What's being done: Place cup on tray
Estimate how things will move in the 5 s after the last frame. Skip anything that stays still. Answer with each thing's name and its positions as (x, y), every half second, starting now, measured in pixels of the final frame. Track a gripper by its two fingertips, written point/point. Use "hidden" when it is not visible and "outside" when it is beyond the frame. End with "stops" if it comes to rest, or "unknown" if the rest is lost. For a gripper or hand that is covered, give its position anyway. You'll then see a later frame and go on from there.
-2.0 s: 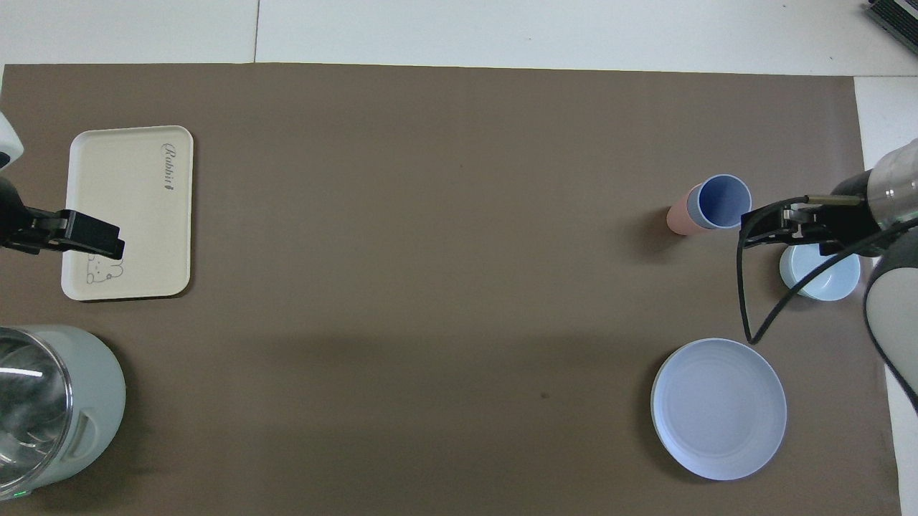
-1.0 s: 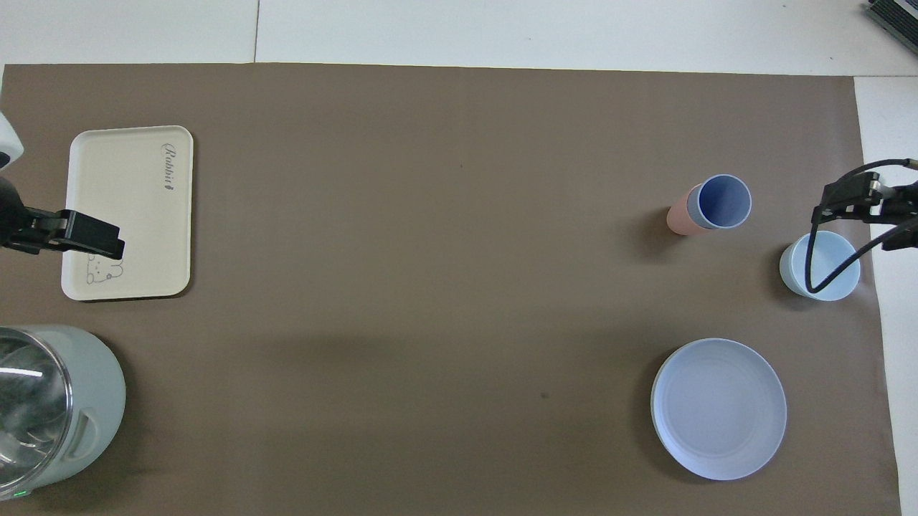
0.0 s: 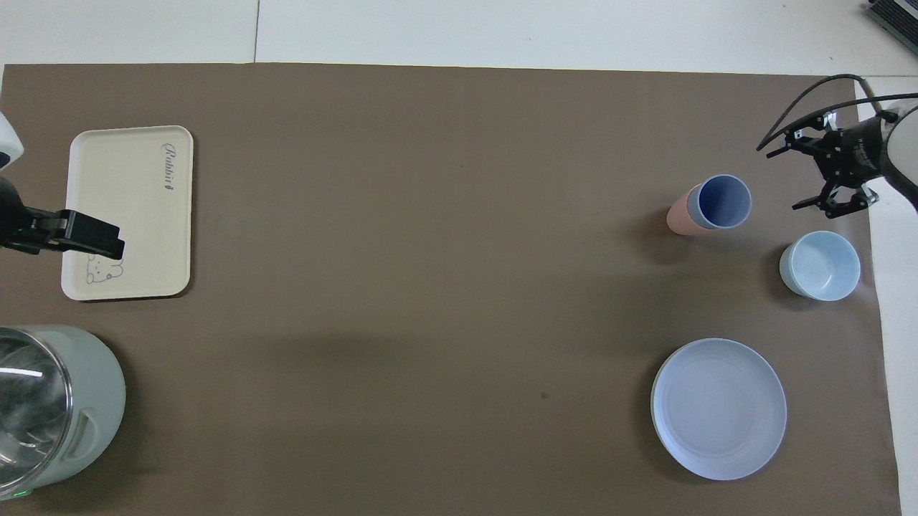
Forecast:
blue cup: (714, 205) (714, 205) (714, 205) (714, 205) (694, 207) (624, 218) (519, 228) (473, 229) (470, 229) (469, 228) (431, 212)
pink cup: (699, 209) (699, 209) (699, 209) (699, 209) (682, 210) (618, 219) (518, 229) (475, 231) (472, 231) (474, 229) (488, 222)
robot's left gripper: (115, 249)/(37, 245) (115, 249)/(37, 245) (115, 249)/(37, 245) (114, 249)/(36, 246) (98, 243)/(19, 242) (152, 217)/(76, 228) (389, 201)/(326, 236) (456, 227)/(402, 260) (466, 224)/(422, 252) (453, 236)/(449, 239) (416, 227)/(413, 229)
robot's right gripper: (795, 203)/(771, 156) (753, 218)/(735, 172) (718, 224)/(703, 178) (703, 235)/(690, 188) (684, 232)/(674, 192) (621, 242)/(605, 201) (518, 252)/(502, 208) (484, 254)/(471, 207) (485, 254)/(472, 207) (485, 253)/(472, 206) (493, 247)/(482, 199)

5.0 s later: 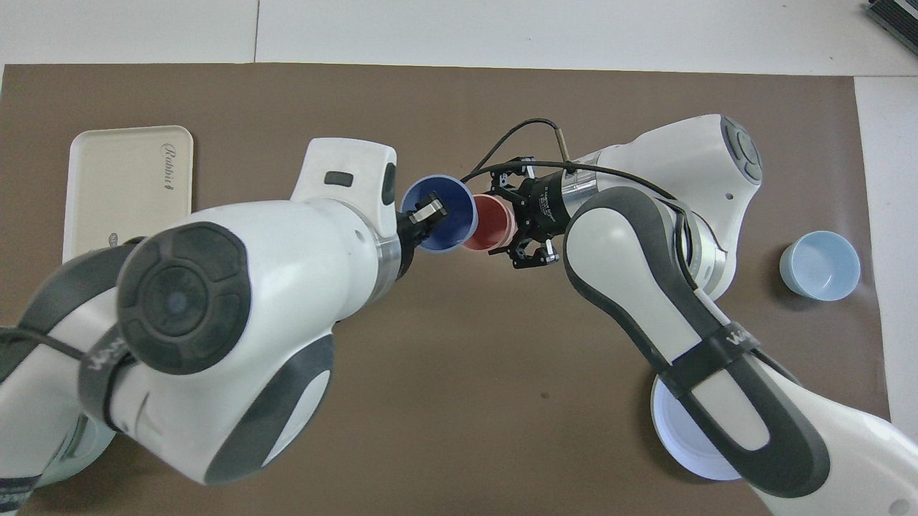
blue cup: (439, 215) (279, 165) (93, 192) (94, 220) (102, 224) stops
pink cup: (485, 224) (549, 191) (658, 191) (694, 207) stops
robot's left gripper: (421, 229)/(419, 231) (250, 183)/(248, 185) (56, 198)/(54, 199) (69, 226)/(67, 226) (75, 201)/(37, 210) (83, 207)/(18, 197) (157, 223)/(87, 213) (82, 247)/outside (108, 247)/(28, 237) stops
robot's right gripper: (492, 248)/(480, 200) (547, 221)/(547, 173) (652, 218)/(658, 175) (674, 232)/(679, 192) (688, 233)/(697, 187) (708, 236)/(716, 187) (770, 239)/(755, 191) (792, 252)/(744, 226) (765, 258)/(699, 250) (826, 246)/(747, 236) (825, 252)/(747, 248)

